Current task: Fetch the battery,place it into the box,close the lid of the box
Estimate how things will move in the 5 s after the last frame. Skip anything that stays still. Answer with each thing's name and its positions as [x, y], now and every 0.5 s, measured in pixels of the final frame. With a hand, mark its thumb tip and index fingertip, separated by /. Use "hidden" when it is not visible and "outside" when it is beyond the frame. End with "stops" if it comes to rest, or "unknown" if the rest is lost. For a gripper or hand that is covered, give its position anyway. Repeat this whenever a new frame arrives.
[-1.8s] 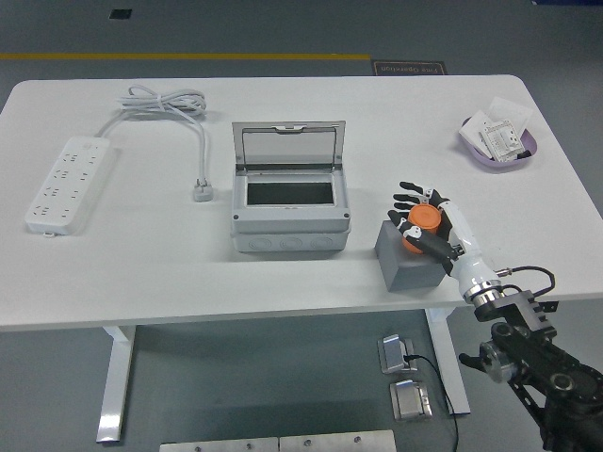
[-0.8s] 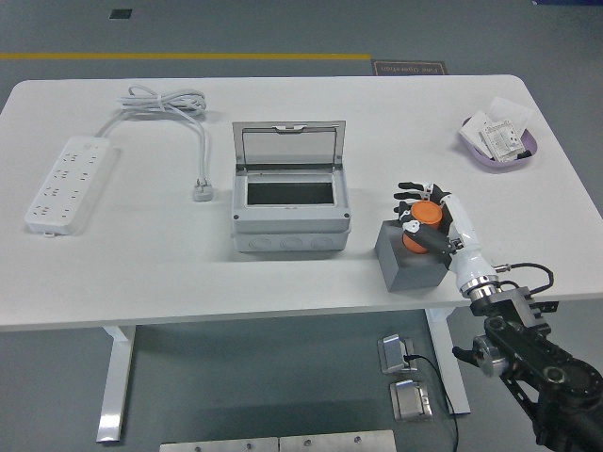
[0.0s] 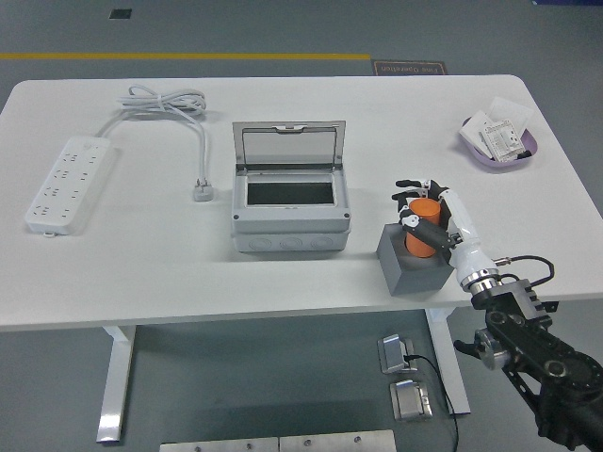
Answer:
orange cylindrical battery: [423, 227] [426, 204] [402, 175] [343, 157] [308, 173] [304, 179] [299, 173] [300, 171] [304, 179] [307, 189] [308, 196]
black and white robot hand: [401, 202]/[396, 184] [401, 179]/[395, 165] [371, 157]/[363, 146] [308, 153]/[299, 140] [274, 176]/[267, 156] [267, 184]/[262, 161] [263, 177]/[250, 154] [265, 174]/[251, 153] [269, 174]/[256, 157] [265, 174]/[262, 145] [257, 157]/[261, 118]
human hand on the left: outside outside outside outside outside outside [120, 28]/[114, 37] [151, 41]/[147, 50] [165, 48]/[160, 59] [176, 77]/[171, 86] [213, 110]/[199, 125]
human hand on the right: outside outside outside outside outside [155, 18]/[169, 28] [284, 105]/[313, 130] [321, 137]/[347, 162] [322, 140]/[347, 166] [336, 141]/[359, 163] [326, 157]/[349, 179]

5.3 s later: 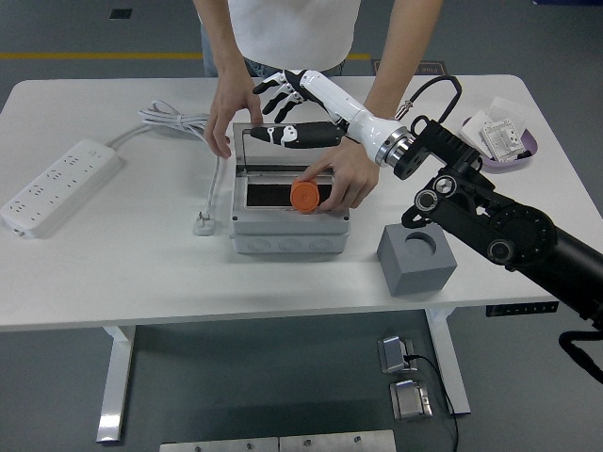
orange cylindrical battery: [305, 197] [273, 200] [298, 201] hidden hidden hidden hidden hidden hidden hidden hidden
transparent hinged box lid: [289, 147] [289, 147] [289, 147] [290, 148] [288, 150] [284, 161] [282, 178] [282, 188] stops
white power strip: [59, 187] [59, 187] [59, 187] [59, 187] [56, 187] [41, 180] [26, 169] stops
black and white robot hand: [251, 132]/[253, 91] [269, 109]/[276, 76] [280, 104]/[288, 80] [290, 122]/[301, 95] [287, 144]/[297, 116] [278, 171]/[284, 141] [280, 190]/[281, 157] [310, 178]/[311, 141] [382, 160]/[382, 125] [490, 157]/[480, 139] [495, 168]/[498, 151]
human hand on the left: [258, 127]/[228, 155] [258, 160]/[233, 174] [258, 161]/[232, 184] [258, 161]/[233, 187] [155, 144]/[114, 151] [128, 152]/[81, 163] [192, 120]/[162, 140] [218, 93]/[201, 115] outside outside outside
human hand on the right: [295, 181]/[320, 208] [290, 179]/[294, 202] [317, 148]/[348, 183] [319, 157]/[349, 180] [321, 158]/[347, 180] [320, 153]/[341, 177] [315, 153]/[340, 172] [263, 124]/[284, 139] [186, 78]/[199, 86] outside outside

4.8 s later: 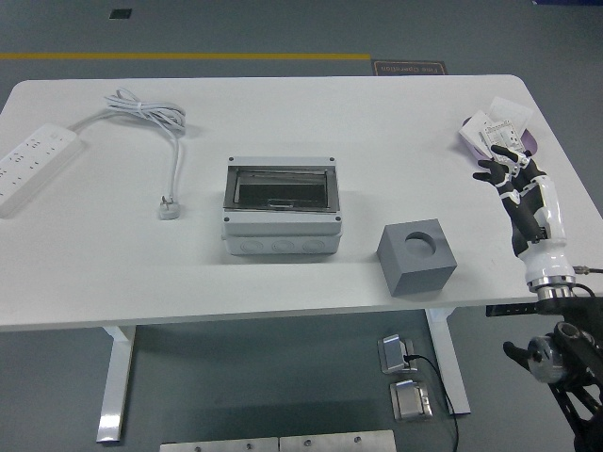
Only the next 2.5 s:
black and white robot hand: [494, 167]/[492, 148] [497, 170]/[507, 155] [523, 160]/[518, 156] [503, 154]/[515, 146] [506, 141]/[504, 114] [483, 147]/[494, 121]

